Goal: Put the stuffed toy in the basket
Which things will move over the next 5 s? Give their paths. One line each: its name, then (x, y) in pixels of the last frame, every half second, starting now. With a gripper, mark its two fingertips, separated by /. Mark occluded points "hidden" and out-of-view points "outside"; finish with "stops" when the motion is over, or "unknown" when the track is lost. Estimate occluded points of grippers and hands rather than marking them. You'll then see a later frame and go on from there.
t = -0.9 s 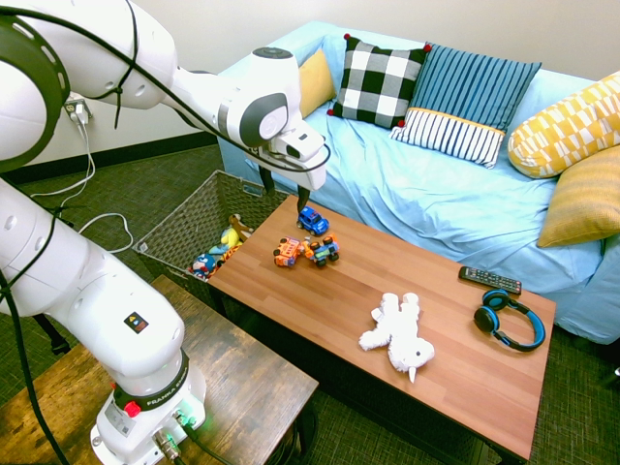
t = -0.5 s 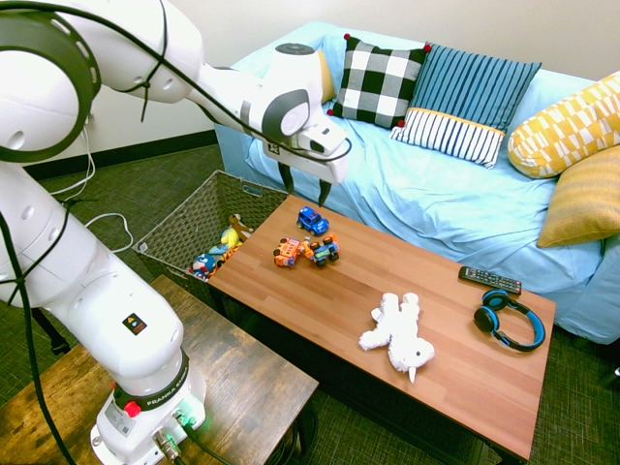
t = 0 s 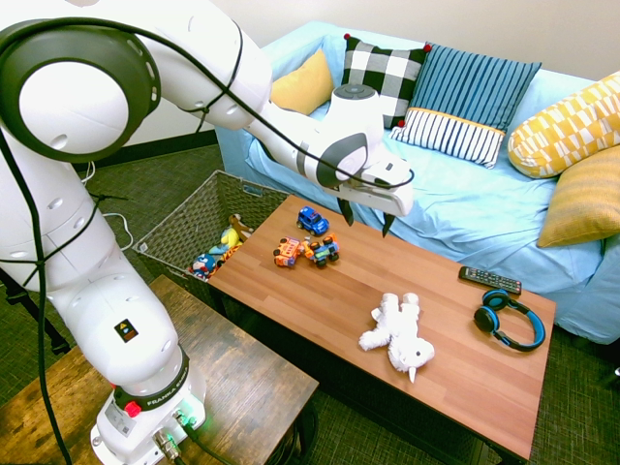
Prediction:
white plush unicorn: (399, 334) (399, 334) (399, 334) (399, 334) (399, 334) (399, 334) (400, 333) (379, 286) (354, 233) (321, 200) (278, 191)
gripper: (381, 232)/(351, 222) (399, 261)/(367, 252) (399, 299)/(368, 288) (402, 310)/(373, 299) (397, 309)/(368, 299) (398, 310)/(374, 300) (397, 309)/(385, 304) (400, 271)/(397, 270) (363, 202)/(360, 201) (311, 175)/(309, 174) (284, 164)/(282, 163)

